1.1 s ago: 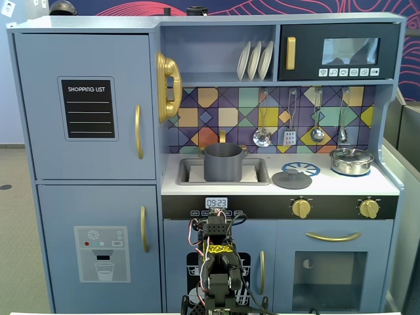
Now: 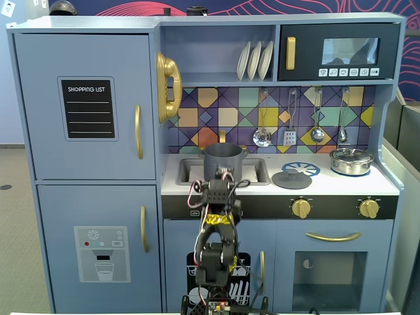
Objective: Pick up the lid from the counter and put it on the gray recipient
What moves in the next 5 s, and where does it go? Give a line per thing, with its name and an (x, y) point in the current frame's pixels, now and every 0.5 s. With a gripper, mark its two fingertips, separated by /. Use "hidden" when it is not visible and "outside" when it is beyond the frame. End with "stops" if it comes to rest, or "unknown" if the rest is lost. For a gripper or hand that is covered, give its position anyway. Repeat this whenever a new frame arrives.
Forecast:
gray pot lid: (292, 180) (292, 180) (292, 180) (292, 180) (292, 180) (292, 180) (294, 178) (288, 169) (257, 141) (225, 143) (224, 146)
black robot gripper: (222, 203)/(227, 203) (231, 186)/(240, 187) (245, 174)/(261, 177) (263, 175)/(279, 178) (279, 176)/(295, 177) (287, 174)/(299, 176) (291, 174)/(298, 174) (286, 163)/(292, 164) (255, 136)/(261, 137) (222, 138)/(228, 138) (220, 140)/(227, 140)

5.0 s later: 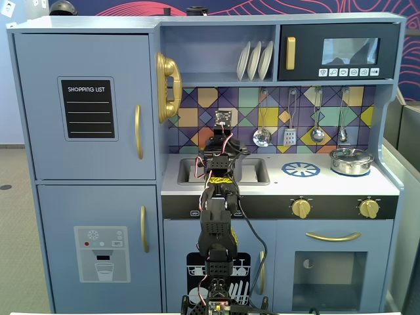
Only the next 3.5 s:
black robot gripper: (220, 140)/(227, 140) (220, 143)/(228, 143) (218, 144)/(230, 144) (216, 145)/(230, 145) (215, 172)/(223, 172) (217, 230)/(222, 230) (213, 231)/(217, 231) (213, 231)/(217, 231)

